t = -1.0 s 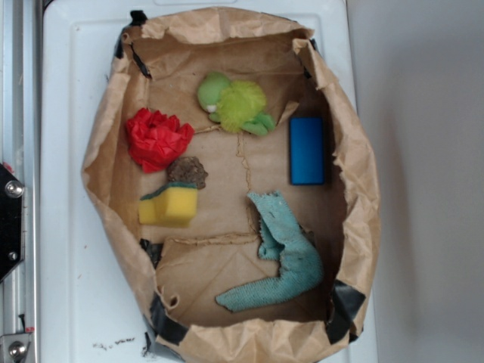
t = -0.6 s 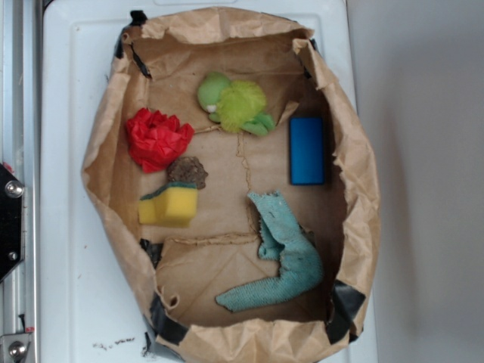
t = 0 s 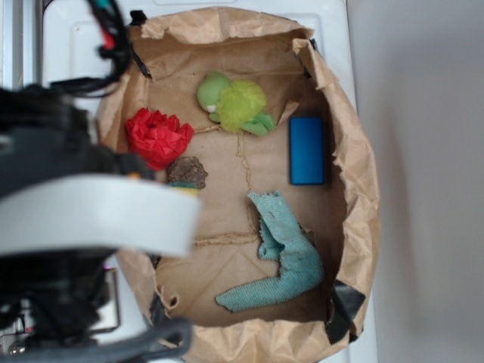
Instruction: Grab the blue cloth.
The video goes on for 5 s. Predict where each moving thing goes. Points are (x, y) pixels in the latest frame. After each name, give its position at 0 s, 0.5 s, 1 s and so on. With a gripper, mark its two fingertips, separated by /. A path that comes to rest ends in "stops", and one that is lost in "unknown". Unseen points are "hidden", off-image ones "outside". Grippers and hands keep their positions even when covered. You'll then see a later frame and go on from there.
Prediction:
light blue cloth: (281, 259) (281, 259) (281, 259) (281, 259) (281, 259) (281, 259) (281, 259) (281, 260) (275, 265) (314, 207) (296, 152)
black robot gripper: (79, 166)/(76, 287) (204, 167)/(201, 284) (257, 168)/(255, 284) (263, 174)/(261, 283) (270, 181)/(266, 282) (282, 199)/(278, 290) (287, 219)/(283, 285) (287, 241)/(284, 272) (275, 248)/(273, 271) (309, 180)/(308, 206) (287, 130)/(287, 159)

